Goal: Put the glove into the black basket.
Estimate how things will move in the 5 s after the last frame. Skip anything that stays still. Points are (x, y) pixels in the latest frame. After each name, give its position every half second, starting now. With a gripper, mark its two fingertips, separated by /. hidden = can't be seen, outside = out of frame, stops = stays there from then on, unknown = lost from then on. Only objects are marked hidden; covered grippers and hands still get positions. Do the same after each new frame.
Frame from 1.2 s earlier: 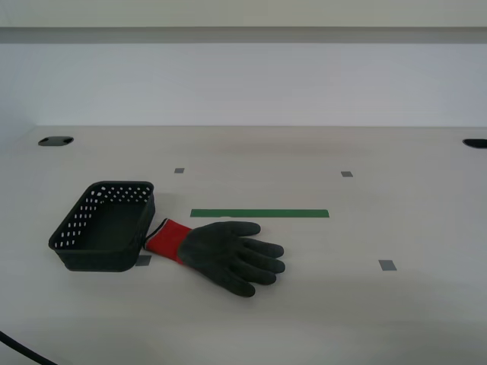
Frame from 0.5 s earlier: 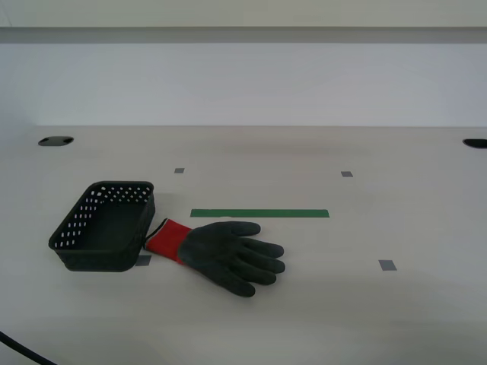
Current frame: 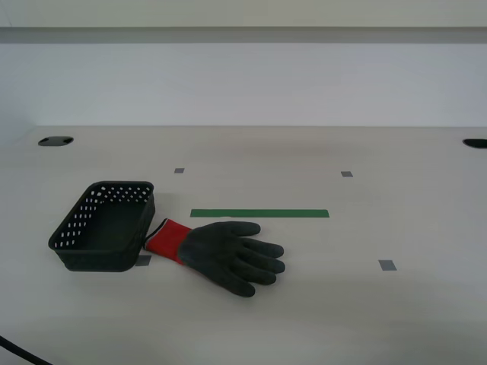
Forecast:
black glove with red cuff: (218, 253) (218, 253) (218, 253) (218, 253) (218, 253) (218, 253) (218, 253) (219, 257) (221, 262) (217, 225) (181, 169)
robot's left gripper: outside (119, 49)/(119, 49) (172, 150)/(172, 150) (233, 189)/(233, 189) (220, 241)/(220, 241) (237, 233)/(243, 239) (213, 232)/(240, 250) (211, 259)/(239, 279) (230, 272)/(230, 272) (243, 237)/(244, 237) (223, 164)/(224, 164)

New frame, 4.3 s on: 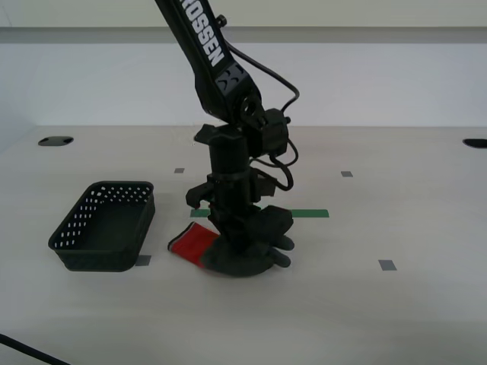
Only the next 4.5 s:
black glove with red cuff: (232, 249) (197, 194) (162, 138) (116, 136) (97, 171) (107, 202) (113, 209) (115, 203) stops
robot's left gripper: (239, 256)/(239, 256) (250, 199)/(250, 199) (185, 121)/(185, 121) (97, 115)/(97, 115) (94, 164)/(94, 164) (104, 190)/(105, 191) (99, 210)/(109, 211) (87, 136)/(102, 137) (94, 125)/(94, 125) (93, 125)/(94, 125)

